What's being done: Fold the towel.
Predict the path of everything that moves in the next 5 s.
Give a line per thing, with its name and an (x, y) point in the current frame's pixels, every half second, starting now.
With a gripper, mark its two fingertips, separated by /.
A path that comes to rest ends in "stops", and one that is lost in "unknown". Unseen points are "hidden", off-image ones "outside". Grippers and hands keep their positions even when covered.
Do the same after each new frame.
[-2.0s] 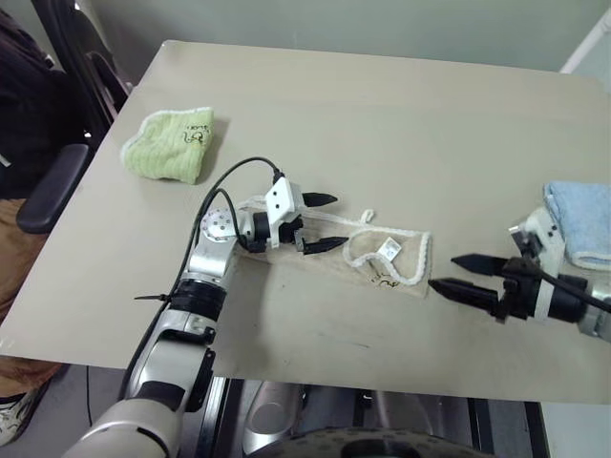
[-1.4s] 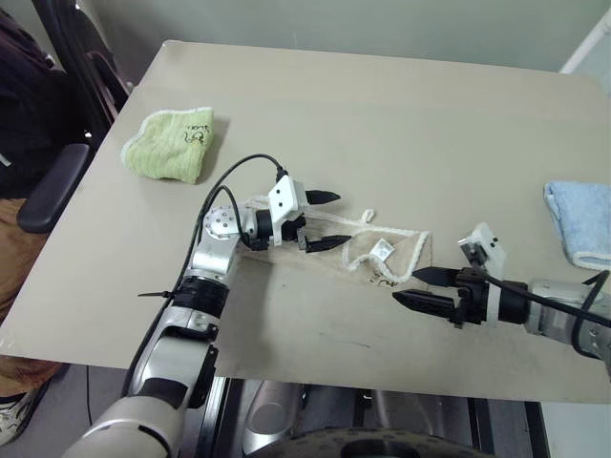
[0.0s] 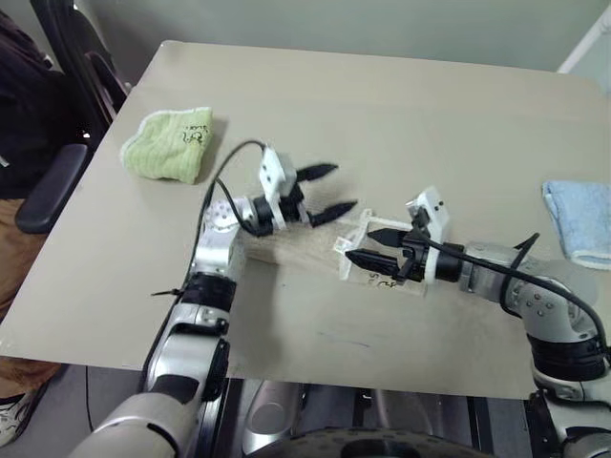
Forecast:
beige towel with white trim: (329, 246) (329, 246) (329, 246) (329, 246) (327, 246) (326, 246) (317, 246) stops
left gripper: (339, 166)/(358, 201) (336, 140)/(347, 165) (364, 208)/(368, 219) (376, 246)/(376, 252) (361, 223)/(364, 241) (338, 193)/(346, 228) (250, 193)/(268, 212) (212, 237)/(211, 239) (227, 229)/(221, 243) (243, 220)/(230, 247) (236, 221)/(229, 236)
right gripper: (367, 234)/(345, 254) (388, 207)/(383, 211) (398, 218)/(395, 222) (401, 230)/(398, 233) (413, 220)/(404, 224) (431, 229)/(410, 235) (410, 219)/(388, 230) (349, 217)/(331, 242) (354, 221)/(336, 251) (358, 226)/(340, 260) (360, 225)/(340, 258)

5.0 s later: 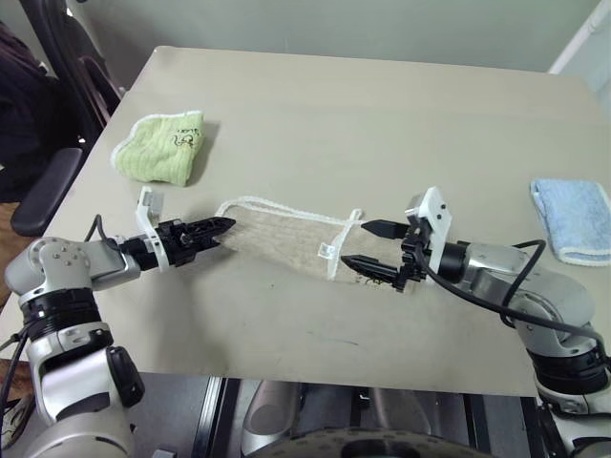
beige towel with white trim: (317, 246) (323, 245) (340, 245) (359, 249) (370, 252) (376, 257) (379, 254) (377, 255) (378, 254) (378, 257) (381, 260)
left gripper: (236, 221)/(229, 236) (243, 219)/(240, 221) (302, 223)/(300, 226) (370, 249)/(368, 251) (402, 255)/(400, 257) (415, 275)/(413, 277) (435, 252)/(430, 255) (383, 205)/(394, 223) (369, 256)/(369, 259) (365, 273)/(364, 276) (341, 219)/(345, 240)
right gripper: (360, 225)/(340, 258) (365, 223)/(345, 257) (407, 220)/(381, 249) (452, 217)/(420, 242) (472, 221)/(434, 244) (478, 222)/(440, 244) (483, 213)/(443, 235) (432, 216)/(411, 233) (379, 231)/(378, 234) (378, 241)/(376, 244) (435, 198)/(410, 215)

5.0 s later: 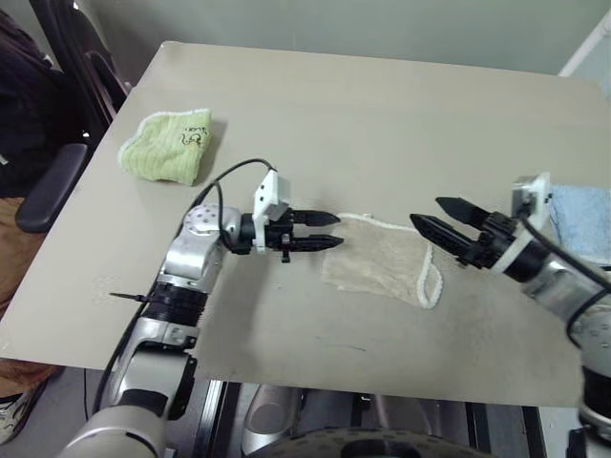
beige towel with white trim: (381, 260) (381, 260) (373, 257) (365, 255) (358, 256) (387, 243) (521, 179) (587, 184) (593, 205) (591, 210) (591, 210)
left gripper: (341, 219)/(345, 240) (323, 218)/(331, 255) (326, 219)/(335, 256) (328, 219)/(339, 256) (329, 216)/(341, 254) (330, 216)/(343, 251) (340, 202)/(357, 230) (350, 200)/(368, 230) (347, 201)/(366, 231) (347, 201)/(365, 231) (342, 204)/(356, 238)
right gripper: (435, 198)/(410, 215) (450, 261)/(437, 267) (412, 259)/(416, 267) (384, 259)/(395, 265) (373, 260)/(377, 262) (399, 245)/(403, 247) (530, 171)/(533, 176) (609, 177)/(609, 183) (609, 218)/(609, 250) (603, 218)/(603, 256) (563, 209)/(550, 247)

